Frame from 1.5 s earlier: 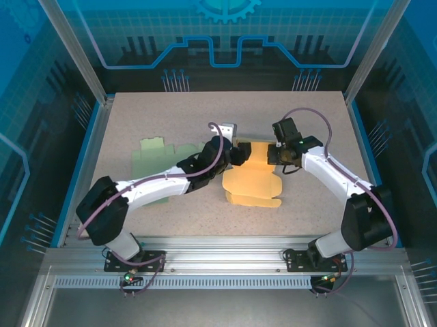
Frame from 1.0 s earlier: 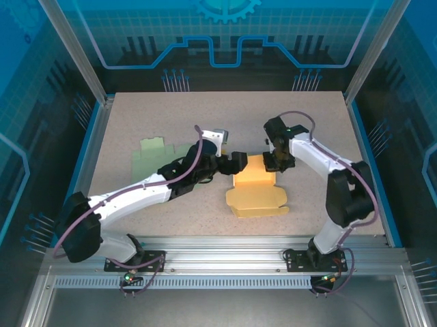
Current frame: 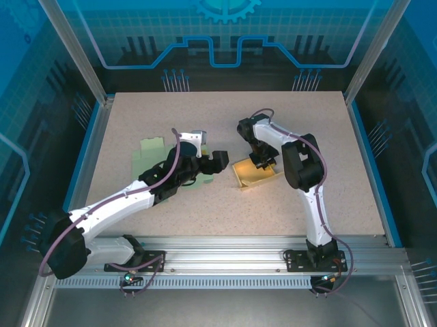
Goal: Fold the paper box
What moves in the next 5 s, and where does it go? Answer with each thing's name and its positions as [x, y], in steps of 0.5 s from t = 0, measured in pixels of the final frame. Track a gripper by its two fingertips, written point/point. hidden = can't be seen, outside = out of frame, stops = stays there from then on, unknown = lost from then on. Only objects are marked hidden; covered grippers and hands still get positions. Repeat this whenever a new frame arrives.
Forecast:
orange paper box: [255, 173] [255, 173] [254, 173] [253, 173] [253, 173] [255, 176] [259, 166] [259, 165] [259, 164] [262, 164] [268, 166]
robot's left gripper: [205, 152]/[225, 153] [203, 154]/[224, 155] [200, 148]/[221, 151] [204, 145]/[226, 151] [204, 149]/[224, 157] [209, 165]/[227, 172] [227, 184]/[245, 191] [210, 159]/[228, 162] [223, 166]/[236, 168] [235, 177]/[247, 177] [228, 165]/[242, 166]
robot's right gripper: [269, 168]/[271, 167] [260, 162]/[276, 155] [262, 148]/[288, 140] [300, 178]/[330, 182] [283, 201]/[303, 207] [273, 188]/[288, 195] [271, 156]/[285, 163] [297, 157]/[313, 165] [299, 174]/[314, 180] [292, 176]/[307, 181] [294, 167]/[310, 171]

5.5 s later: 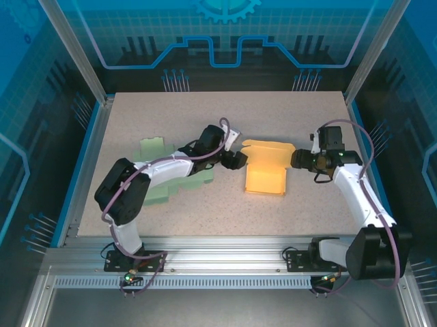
orange paper box: [268, 166] [268, 166] [267, 164] [266, 162] [262, 157] [256, 150] [251, 148] [249, 148] [249, 153] [248, 161] [246, 167]
robot's left gripper: [230, 148]/[244, 158] [241, 151]/[247, 158] [243, 151]/[248, 157] [246, 152]/[247, 153] [243, 146]/[246, 147] [238, 141]/[241, 141] [234, 137]/[238, 137] [232, 142]/[237, 142] [232, 147]/[237, 146] [230, 156]/[237, 156] [224, 163]/[240, 165]
robot's right gripper: [296, 160]/[314, 164] [295, 158]/[311, 161] [286, 155]/[301, 155] [287, 155]/[292, 156] [281, 152]/[282, 152] [274, 145]/[274, 145] [269, 142]/[269, 142] [267, 146]/[267, 146] [267, 153]/[268, 153] [266, 159]/[267, 159] [263, 162]/[264, 162]

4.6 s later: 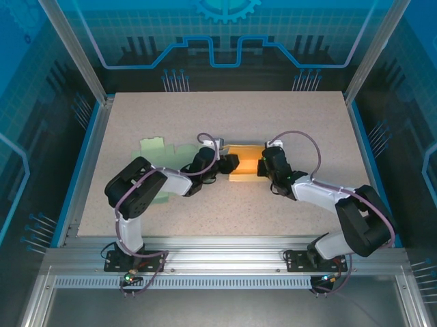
orange paper box: [248, 163] [246, 167] [246, 173] [247, 177] [247, 178] [247, 178] [249, 175] [252, 164] [248, 151] [248, 153] [250, 162]
robot's left gripper: [228, 158]/[237, 158] [224, 162]/[240, 164] [215, 161]/[233, 168] [217, 158]/[232, 166] [214, 172]/[226, 178] [222, 171]/[228, 173] [227, 167]/[229, 168] [233, 156]/[234, 156] [232, 142]/[234, 142] [234, 150]/[235, 150] [234, 159]/[237, 159]
robot's right gripper: [265, 160]/[266, 160] [263, 162]/[264, 162] [265, 167]/[269, 167] [263, 166]/[272, 164] [269, 167]/[284, 165] [267, 171]/[280, 169] [268, 166]/[272, 166] [271, 160]/[271, 160] [264, 146]/[264, 146] [264, 154]/[264, 154] [265, 163]/[265, 163]

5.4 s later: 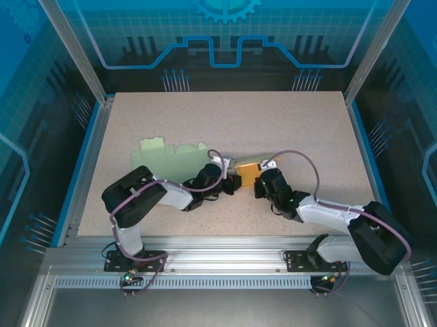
orange paper box: [254, 170] [257, 170] [257, 170] [257, 170] [257, 169] [257, 172] [254, 173] [253, 173] [249, 172] [246, 171] [245, 169]
robot's left gripper: [239, 178]/[241, 178] [233, 175]/[239, 177] [222, 150]/[233, 154] [236, 148]/[246, 151] [239, 156]/[247, 158] [232, 173]/[239, 175] [228, 172]/[240, 174] [223, 155]/[237, 156] [226, 168]/[235, 168] [226, 165]/[230, 164] [227, 163]/[229, 162]
robot's right gripper: [259, 178]/[260, 178] [268, 179]/[273, 178] [277, 151]/[293, 150] [275, 140]/[287, 141] [272, 159]/[280, 159] [272, 173]/[280, 174] [269, 173]/[283, 174] [269, 161]/[291, 167] [266, 170]/[283, 180] [259, 167]/[270, 177] [258, 166]/[266, 174]

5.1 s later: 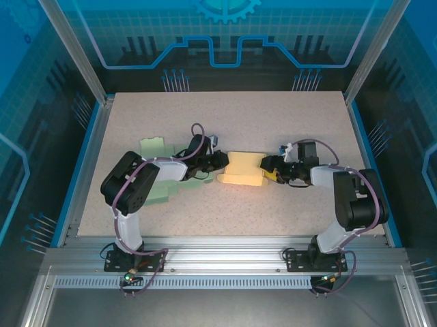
orange paper box: [244, 168] [242, 167] [242, 165] [243, 164] [244, 162] [246, 161] [249, 161] [251, 162] [251, 164] [245, 170] [244, 174]
robot's left gripper: [226, 162]/[228, 161] [224, 160]/[226, 159] [225, 159]/[227, 158] [224, 159]/[226, 158] [224, 160]/[226, 159] [215, 151]/[227, 151] [230, 164]/[241, 188] [236, 157]/[243, 175] [237, 165]/[240, 173] [231, 169]/[233, 179] [232, 173]/[234, 185]
robot's right gripper: [258, 166]/[264, 173] [257, 164]/[262, 171] [256, 166]/[261, 172] [255, 166]/[267, 175] [254, 163]/[259, 168] [256, 162]/[260, 167] [260, 163]/[264, 169] [262, 165]/[266, 171] [263, 161]/[271, 173] [279, 160]/[291, 173] [275, 172]/[292, 174]

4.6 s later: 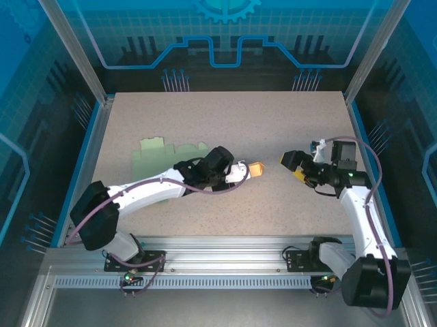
orange paper box: [244, 171] [244, 175] [243, 175] [242, 175] [242, 175] [242, 173] [242, 168] [240, 170] [240, 169] [238, 166] [237, 165]
robot's left gripper: [230, 171]/[232, 180] [232, 173]/[234, 186] [233, 167]/[236, 185] [233, 164]/[236, 181] [233, 164]/[236, 180] [233, 165]/[236, 179] [233, 166]/[235, 179] [232, 166]/[235, 178] [228, 159]/[235, 174] [210, 156]/[219, 164] [202, 148]/[212, 156]
robot's right gripper: [280, 160]/[293, 172] [275, 172]/[291, 174] [269, 169]/[283, 168] [259, 162]/[270, 159] [260, 162]/[266, 161] [261, 163]/[262, 162] stops

